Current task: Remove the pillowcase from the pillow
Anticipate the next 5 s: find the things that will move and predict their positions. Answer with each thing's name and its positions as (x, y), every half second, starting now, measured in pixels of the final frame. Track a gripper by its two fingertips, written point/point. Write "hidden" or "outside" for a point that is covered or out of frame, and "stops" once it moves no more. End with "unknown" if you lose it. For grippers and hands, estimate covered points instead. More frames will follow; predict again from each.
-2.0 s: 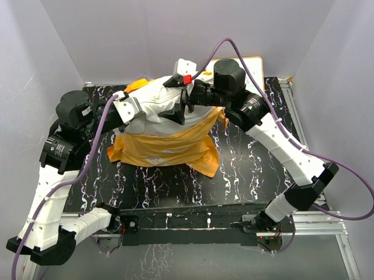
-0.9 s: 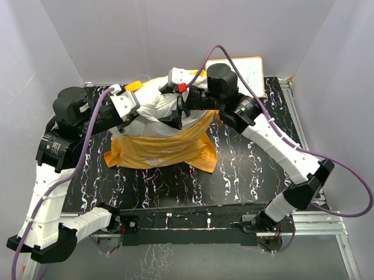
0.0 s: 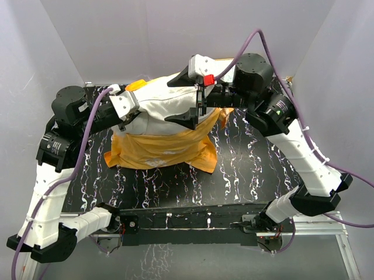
white pillow: (168, 114) (167, 114) (166, 114) (178, 113) (191, 112) (191, 116) (196, 113) (202, 109) (204, 110) (206, 112) (201, 115)
orange pillowcase: (166, 137) (165, 136) (165, 135) (168, 129) (173, 127) (170, 134) (172, 135) (176, 133) (179, 134) (182, 135) (178, 134)
robot's left gripper: (148, 104)/(149, 106) (150, 104)/(151, 106) (150, 106)/(152, 108) (137, 88)/(155, 108) (128, 108)/(144, 120) (107, 119)/(120, 126) (120, 142)/(121, 143) (104, 133)/(105, 133) (92, 129)/(92, 129) (128, 121)/(139, 137) (127, 155)/(137, 170)
robot's right gripper: (163, 118)/(166, 85) (149, 121)/(153, 93) (149, 121)/(152, 104) (185, 100)/(186, 98) (204, 101)/(205, 99) (203, 105)/(203, 103) (203, 105)/(203, 103) (233, 79)/(234, 79) (247, 81)/(248, 82) (235, 81)/(237, 81) (231, 95)/(233, 96)

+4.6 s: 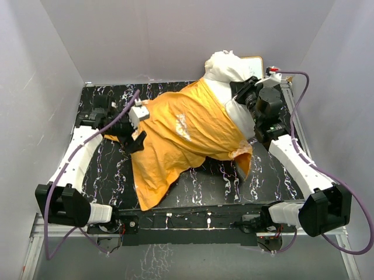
white pillow: (206, 113) (200, 116) (195, 118) (190, 119) (198, 110) (202, 103) (197, 100) (196, 102) (195, 104) (208, 99) (219, 94)
orange pillowcase: (181, 136) (177, 134) (172, 131) (167, 128) (170, 127) (171, 128) (165, 129) (164, 133) (163, 136) (160, 134) (155, 136)
robot's left gripper: (134, 132)/(144, 149) (125, 155)/(136, 169) (129, 157)/(130, 158) (111, 145)/(112, 146) (91, 148)/(93, 149) (103, 107)/(119, 118) (116, 121)/(126, 134) (119, 132)/(127, 147) (118, 131)/(119, 132) (105, 123)/(106, 124) (85, 137)/(86, 138)
robot's right gripper: (232, 83)/(234, 83) (233, 97)/(235, 98) (237, 102)/(239, 103) (241, 94)/(243, 95) (244, 72)/(246, 73) (222, 65)/(224, 65) (216, 67)/(217, 65) (215, 76)/(215, 74) (219, 70)/(220, 67) (232, 66)/(233, 65) (274, 49)/(277, 49)

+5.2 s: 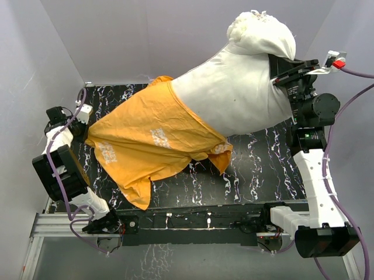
white pillow: (222, 92) (224, 96) (224, 99) (222, 103) (212, 103) (225, 92) (237, 82) (242, 74) (256, 64) (247, 72) (204, 98)
orange pillowcase: (153, 137) (173, 145) (173, 145) (170, 141) (156, 136) (150, 131) (141, 132) (134, 136) (136, 137) (135, 138) (127, 142)
robot's left gripper: (84, 136)/(87, 137) (137, 131)/(147, 147) (154, 163)/(159, 179) (150, 169)/(153, 177) (125, 145)/(125, 146) (100, 145)/(101, 145) (82, 155)/(83, 155) (69, 160)/(70, 160) (70, 160)/(71, 160) (117, 131)/(118, 131) (92, 108)/(111, 114)
robot's right gripper: (272, 50)/(275, 50) (259, 52)/(260, 52) (257, 61)/(259, 60) (250, 71)/(251, 71) (237, 74)/(238, 73) (259, 54)/(261, 53) (279, 36)/(281, 36) (283, 20)/(284, 19) outside (276, 12)/(278, 13) (241, 45)/(242, 47)

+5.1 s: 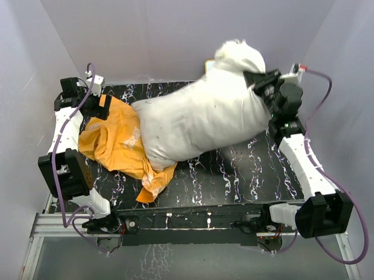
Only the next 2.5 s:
white pillow: (203, 112) (193, 123) (188, 129) (189, 128) stops
orange pillowcase: (124, 144) (114, 141) (107, 138) (103, 135) (103, 134) (102, 132)
robot's left gripper: (90, 107)/(110, 114) (92, 105)/(112, 110) (87, 103)/(107, 104) (104, 140)/(121, 137) (119, 143)/(136, 145) (115, 141)/(133, 142)
robot's right gripper: (245, 72)/(246, 73) (237, 111)/(242, 117) (281, 101)/(297, 116) (271, 131)/(288, 143) (262, 138)/(280, 146) (251, 135)/(270, 138)

